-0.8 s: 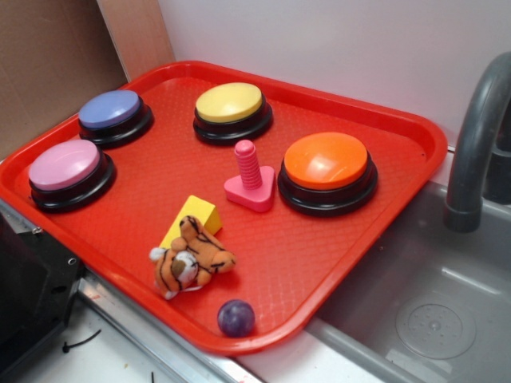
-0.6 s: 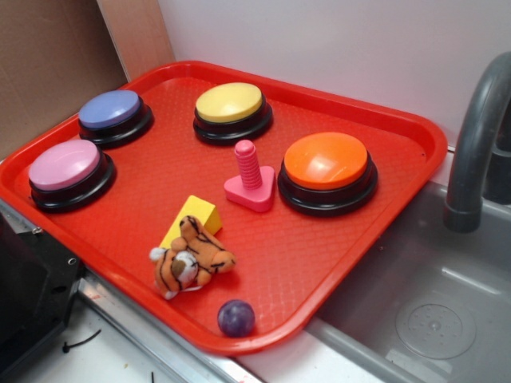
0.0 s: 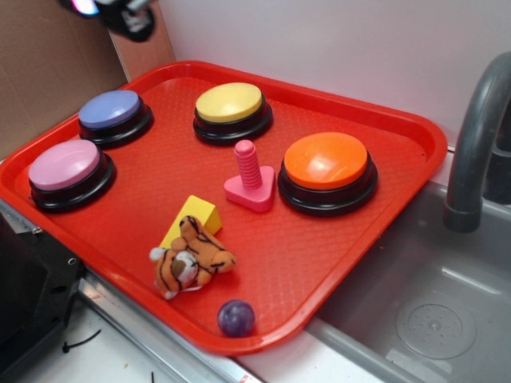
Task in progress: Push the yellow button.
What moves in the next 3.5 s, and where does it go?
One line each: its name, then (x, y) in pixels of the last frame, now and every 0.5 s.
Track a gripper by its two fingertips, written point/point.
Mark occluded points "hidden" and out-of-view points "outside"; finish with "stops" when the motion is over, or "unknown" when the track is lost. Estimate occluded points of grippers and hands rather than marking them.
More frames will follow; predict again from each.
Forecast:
robot's right gripper: (109, 21)/(151, 37) (201, 65)/(239, 83) (215, 98)/(251, 118) (204, 97)/(239, 116) (175, 48)/(214, 64) (155, 33)/(195, 48) (138, 22)/(180, 37) (121, 9)/(165, 23)

